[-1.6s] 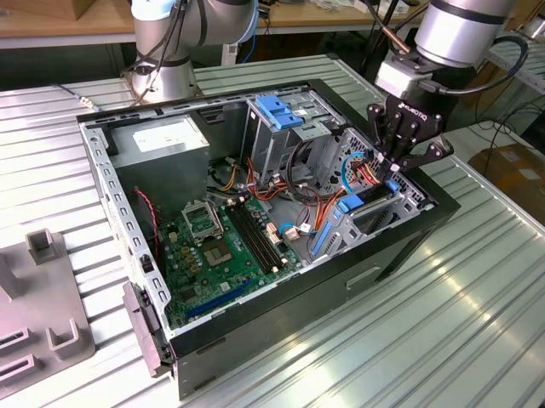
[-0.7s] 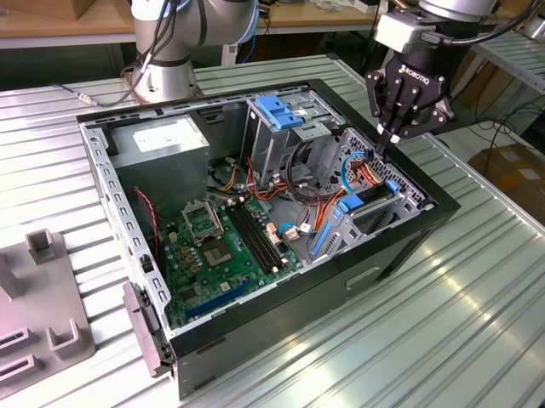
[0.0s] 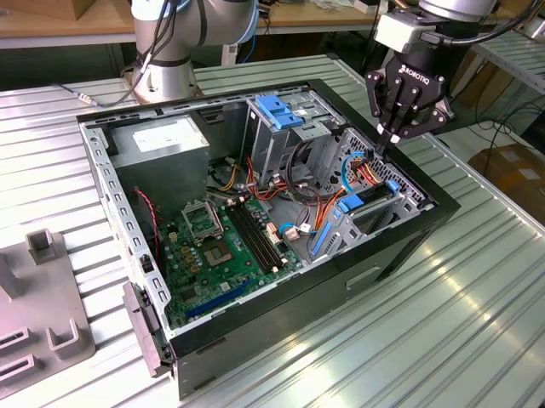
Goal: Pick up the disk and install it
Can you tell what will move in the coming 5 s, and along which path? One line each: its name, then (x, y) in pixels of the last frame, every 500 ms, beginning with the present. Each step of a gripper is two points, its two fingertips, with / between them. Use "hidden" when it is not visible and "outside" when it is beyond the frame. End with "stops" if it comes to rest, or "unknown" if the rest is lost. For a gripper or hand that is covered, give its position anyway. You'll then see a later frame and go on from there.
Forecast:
gripper: (383, 150)/(383, 150) (377, 145)/(377, 145) (376, 146)/(376, 146) (369, 143)/(377, 149) (365, 143)/(376, 150) (362, 144)/(373, 151) (366, 148)/(370, 151) (367, 149)/(370, 151) (372, 157)/(376, 159) (377, 165)/(380, 168) (377, 166)/(381, 168)

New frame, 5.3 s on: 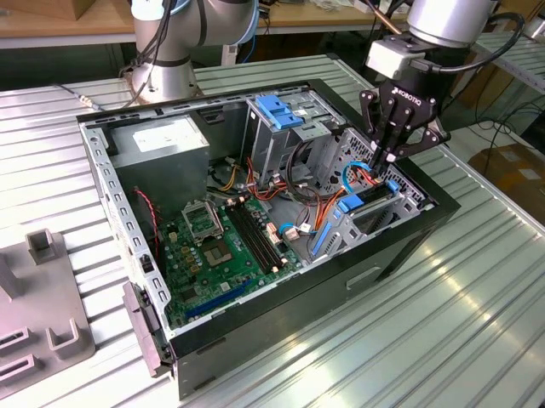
gripper: (377, 166)/(381, 168) (377, 165)/(380, 168) (375, 165)/(378, 168) (377, 170)/(380, 173) (378, 175)/(381, 178) (376, 176)/(379, 179) stops

